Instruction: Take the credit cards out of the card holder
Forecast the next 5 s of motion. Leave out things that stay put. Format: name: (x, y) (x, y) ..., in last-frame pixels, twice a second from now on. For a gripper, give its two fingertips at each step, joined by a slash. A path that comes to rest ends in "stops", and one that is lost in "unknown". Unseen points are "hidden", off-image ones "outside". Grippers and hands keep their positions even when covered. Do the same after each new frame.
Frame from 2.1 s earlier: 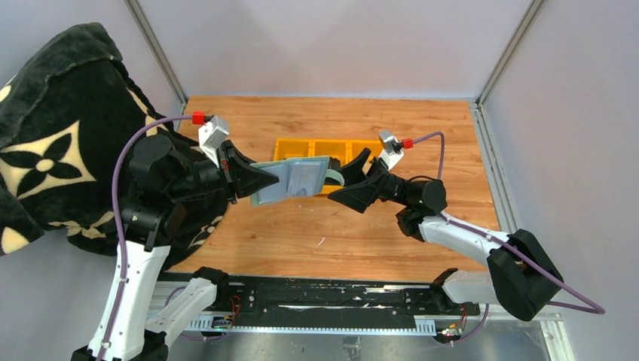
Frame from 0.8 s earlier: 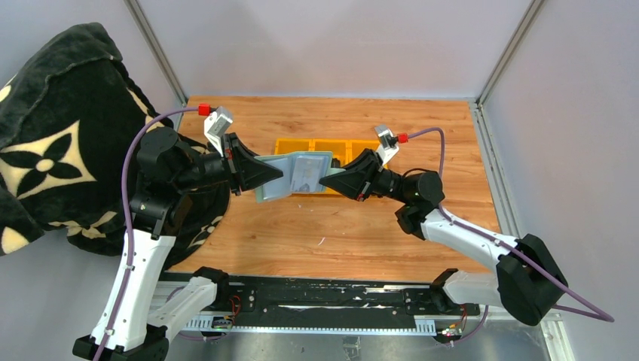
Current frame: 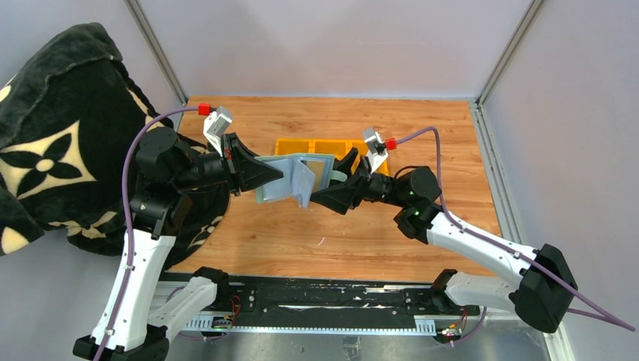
green card holder: (295, 178) (291, 177) (298, 168) (282, 169) (288, 169) (296, 170) (297, 174) (298, 177) (297, 179) (295, 179) (290, 173)
white card with dark stripe: (304, 183) (279, 181) (293, 172) (272, 170) (276, 169) (279, 170) (280, 173) (282, 177) (282, 180) (282, 179) (279, 172)
gold card with dark stripe: (313, 176) (302, 178) (312, 169) (296, 172) (302, 174) (309, 175) (311, 178) (311, 181) (311, 183) (310, 183) (304, 175)
robot's left gripper: (283, 172)/(283, 172) (282, 171)/(282, 171) (275, 161)/(285, 185) (277, 168)/(286, 186) (280, 176)/(281, 179) (282, 181)/(282, 182) (282, 182)/(282, 182) (282, 181)/(284, 191) (283, 177)/(285, 189) (285, 179)/(285, 180) (282, 174)/(282, 174)
robot's right gripper: (308, 195)/(307, 180) (298, 185)/(298, 184) (312, 174)/(312, 173) (296, 178)/(297, 178) (301, 181)/(301, 181) (307, 180)/(307, 179) (310, 185)/(315, 170) (302, 181)/(302, 181) (302, 186)/(302, 185) (302, 188)/(302, 187) (324, 168)/(328, 160)

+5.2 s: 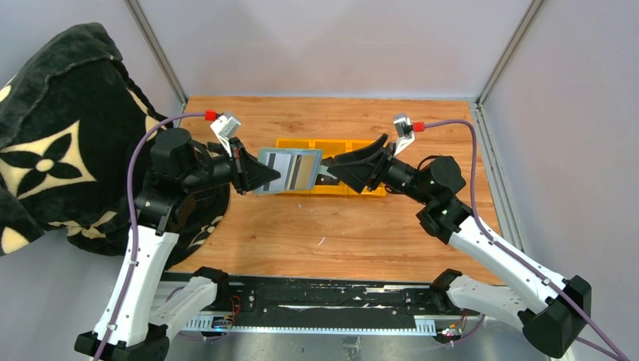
green card holder: (289, 171) (287, 173) (284, 177) (287, 181) (290, 184) (290, 186) (286, 183) (281, 179) (283, 188) (289, 204) (289, 206)
white card with dark stripe: (278, 170) (280, 174) (283, 180) (283, 182) (284, 184) (286, 187) (301, 185) (322, 173) (314, 162) (294, 164) (293, 169)
gold card with dark stripe: (302, 172) (303, 174) (303, 176) (303, 184) (306, 189) (307, 191) (305, 188) (297, 182) (294, 192) (298, 210) (298, 213)
robot's left gripper: (279, 172)/(279, 172) (283, 176)/(283, 176) (285, 181)/(285, 181) (285, 183)/(285, 183) (287, 186)/(287, 188) (287, 189)/(287, 189) (286, 189)/(286, 190) (276, 177)/(277, 178) (275, 186)/(276, 187) (274, 204)/(274, 206) (274, 204)/(274, 206)
robot's right gripper: (329, 166)/(334, 157) (294, 185)/(295, 179) (290, 185)/(290, 182) (288, 183)/(288, 182) (289, 184)/(289, 184) (295, 189)/(295, 189) (302, 193)/(302, 193) (336, 172)/(336, 172) (320, 156)/(320, 156) (289, 160)/(289, 160) (286, 165)/(286, 165)

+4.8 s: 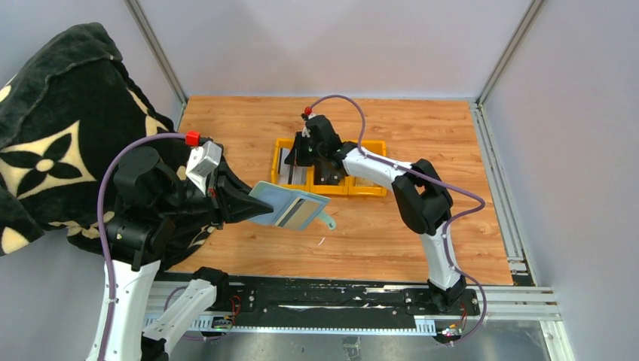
gold card with dark stripe: (298, 213) (298, 213) (298, 214) (297, 215) (297, 218) (297, 221) (295, 221) (294, 221) (295, 221) (292, 219) (285, 224)
robot's right gripper: (285, 162)/(285, 162) (285, 168)/(289, 168) (283, 147)/(295, 145) (310, 158)/(316, 148) (296, 212)/(291, 189) (279, 217)/(278, 207) (277, 212)/(282, 189) (270, 200)/(271, 196) (289, 188)/(289, 188) (291, 198)/(290, 189) (279, 213)/(278, 188)

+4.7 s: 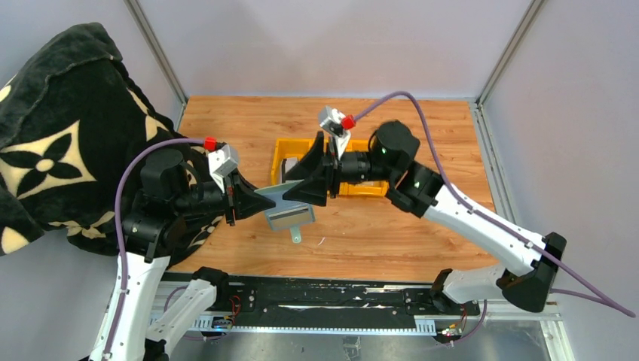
green card holder: (286, 206) (281, 217) (283, 213) (289, 195) (292, 193) (290, 193) (291, 190) (297, 187) stops
gold card with dark stripe: (290, 217) (283, 227) (283, 224) (280, 205) (280, 199) (276, 198) (275, 194) (282, 188) (286, 191) stops
robot's left gripper: (276, 201)/(276, 201) (275, 211)/(275, 211) (271, 198)/(278, 226) (280, 201)/(284, 224) (285, 201)/(285, 202) (278, 205)/(279, 205) (277, 200)/(281, 217) (278, 205)/(280, 216) (284, 198)/(284, 214) (286, 199)/(286, 200) (284, 195)/(284, 196)
robot's right gripper: (283, 196)/(282, 179) (282, 225)/(281, 203) (286, 209)/(286, 209) (296, 193)/(296, 193) (293, 198)/(294, 185) (293, 195)/(294, 192) (293, 198)/(293, 198) (305, 193)/(305, 193) (305, 193)/(305, 193) (305, 199)/(305, 199) (333, 191)/(334, 179)

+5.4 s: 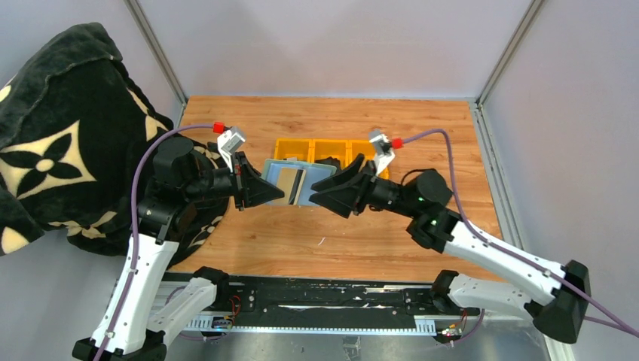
green card holder: (299, 184) (298, 185) (298, 187) (295, 187) (294, 189) (296, 191) (297, 190) (298, 189) (297, 187) (288, 196) (272, 206)
gold card with dark stripe: (289, 186) (289, 188) (290, 191) (290, 192) (289, 195) (296, 195) (299, 195) (305, 197) (318, 200) (345, 184) (368, 174)
robot's left gripper: (284, 191)/(284, 191) (284, 194)/(284, 195) (285, 197)/(285, 197) (284, 199)/(284, 199) (284, 199)/(284, 200) (284, 200)/(284, 202) (284, 199)/(284, 200) (284, 197)/(284, 197) (283, 195)/(283, 196) (276, 197)/(277, 198) (259, 200)/(260, 202)
robot's right gripper: (310, 196)/(311, 186) (298, 201)/(298, 194) (296, 200)/(296, 195) (301, 200)/(302, 194) (296, 196)/(296, 196) (303, 194)/(303, 194) (306, 196)/(306, 196) (304, 199)/(304, 197) (308, 199)/(308, 199) (331, 191)/(331, 191) (376, 168)/(376, 168)

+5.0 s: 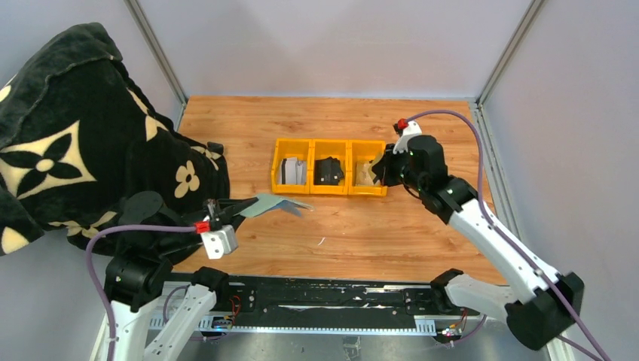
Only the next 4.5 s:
green card holder: (272, 205) (273, 210) (277, 229) (278, 238) (284, 231) (289, 225) (293, 216) stops
robot's left gripper: (259, 201)/(259, 202) (261, 205)/(262, 207) (267, 221)/(267, 222) (268, 227)/(268, 228) (276, 211)/(275, 212) (281, 214)/(280, 216) (290, 196)/(287, 208) (287, 213)/(282, 235) (258, 163)/(271, 190) (233, 181)/(257, 193)
robot's right gripper: (373, 167)/(373, 167) (370, 168)/(370, 168) (355, 175)/(355, 175) (356, 175)/(362, 173) (363, 152)/(375, 149) (367, 158)/(379, 155) (368, 163)/(380, 161) (370, 168)/(382, 166) (398, 176)/(422, 178) (442, 184)/(467, 196)

